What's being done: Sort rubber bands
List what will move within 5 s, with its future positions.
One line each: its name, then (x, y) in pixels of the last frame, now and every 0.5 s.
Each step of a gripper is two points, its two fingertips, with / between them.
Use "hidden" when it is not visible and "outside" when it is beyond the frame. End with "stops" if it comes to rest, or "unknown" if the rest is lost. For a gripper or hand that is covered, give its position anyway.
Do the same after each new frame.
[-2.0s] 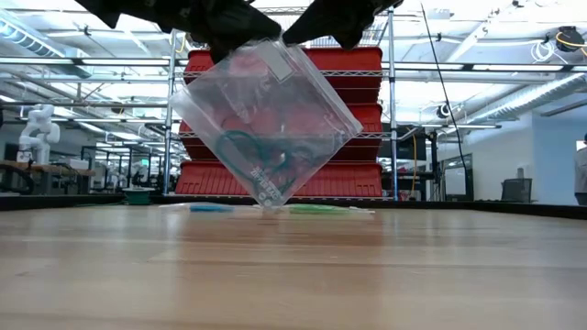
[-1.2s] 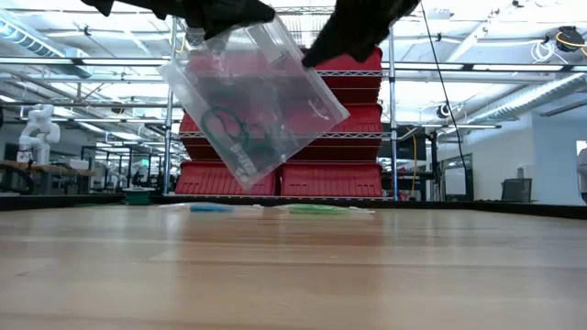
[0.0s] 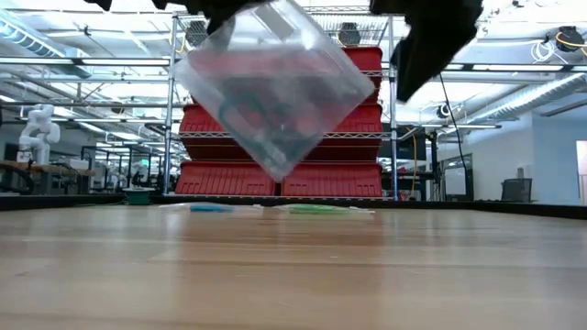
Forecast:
clear bag of teal rubber bands: (274, 84) (293, 135) (312, 216) (321, 219) (330, 221) (325, 219) (325, 219) (320, 216) (316, 212) (324, 215) (341, 222)
robot's left gripper: outside outside (292, 171)/(293, 170) (299, 125)/(303, 112) (258, 144)/(260, 139) (263, 138)/(263, 138) (268, 136)/(268, 135) (267, 139)/(267, 139) (252, 141)/(252, 141) (261, 176)/(261, 176) (291, 183)/(291, 183)
robot's right gripper: (403, 97)/(400, 101) (486, 62)/(477, 73) (466, 65)/(459, 74) (384, 119)/(383, 121) (369, 194)/(369, 194) (330, 192)/(330, 192) (318, 195)/(318, 195) (313, 175)/(313, 175) (334, 220)/(334, 220) (352, 231)/(352, 231) (367, 233)/(367, 233)

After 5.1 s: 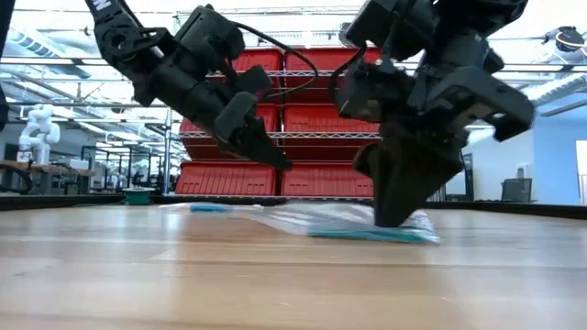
clear bag of teal rubber bands: (344, 224) (310, 223) (283, 222) (283, 222) (283, 222) (283, 222) (283, 222) (283, 222) (283, 222) (292, 220) (297, 219)
clear bag of blue rubber bands: (211, 207) (211, 207) (211, 207) (209, 208) (199, 209) (162, 211) (139, 213) (134, 214) stops
clear bag of green rubber bands: (322, 209) (322, 209) (322, 209) (331, 209) (363, 211) (461, 218) (494, 224) stops
robot's left gripper: (292, 169)/(292, 169) (237, 176)/(237, 176) (231, 178)/(231, 178) (224, 207)/(224, 207) (205, 211)/(205, 211) (164, 219)/(164, 219) (147, 212)/(147, 212) (209, 142)/(209, 142) (234, 140)/(234, 140) (195, 160)/(195, 160) (157, 195)/(157, 195)
robot's right gripper: (378, 230)/(378, 230) (348, 219)/(348, 219) (277, 159)/(277, 159) (330, 195)/(330, 195) (393, 228)/(393, 228) (506, 233)/(506, 233) (559, 228)/(559, 228) (462, 194)/(462, 194) (343, 171)/(343, 172) (337, 217)/(337, 217) (335, 174)/(335, 174)

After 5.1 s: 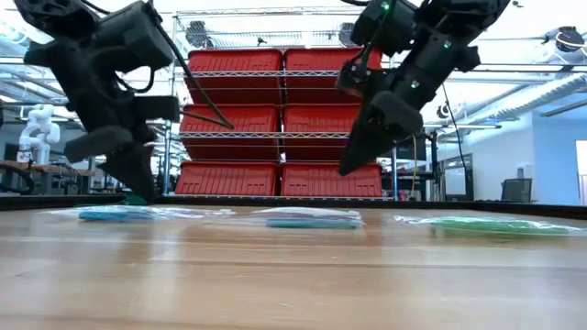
clear bag of green rubber bands: (490, 225) (490, 225) (490, 225) (483, 223) (476, 221) stops
robot's left gripper: (153, 200)/(153, 200) (159, 204)/(159, 204) (179, 180)/(179, 180) (188, 175)/(188, 175) (209, 144)/(209, 144) (224, 75)/(224, 75) (192, 86)/(192, 86) (167, 83)/(167, 83) (162, 72)/(162, 72) (158, 87)/(158, 87) (154, 92)/(155, 92)
robot's right gripper: (338, 173)/(338, 173) (378, 177)/(378, 177) (461, 204)/(461, 204) (472, 224)/(472, 224) (446, 184)/(446, 184) (443, 139)/(443, 139) (445, 81)/(445, 81) (447, 76)/(447, 76) (453, 45)/(453, 45) (445, 104)/(445, 104) (443, 105)/(443, 105)

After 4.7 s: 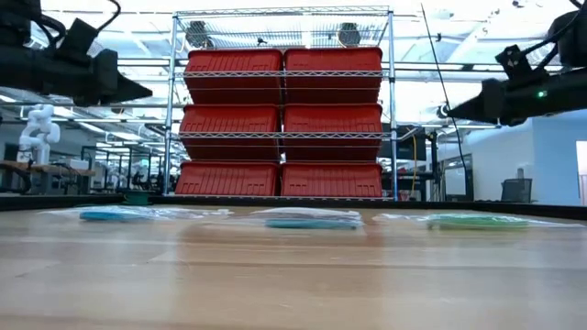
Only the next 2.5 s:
robot's right gripper: (447, 114)/(447, 114) (446, 96)/(446, 96) (443, 108)/(443, 108) stops

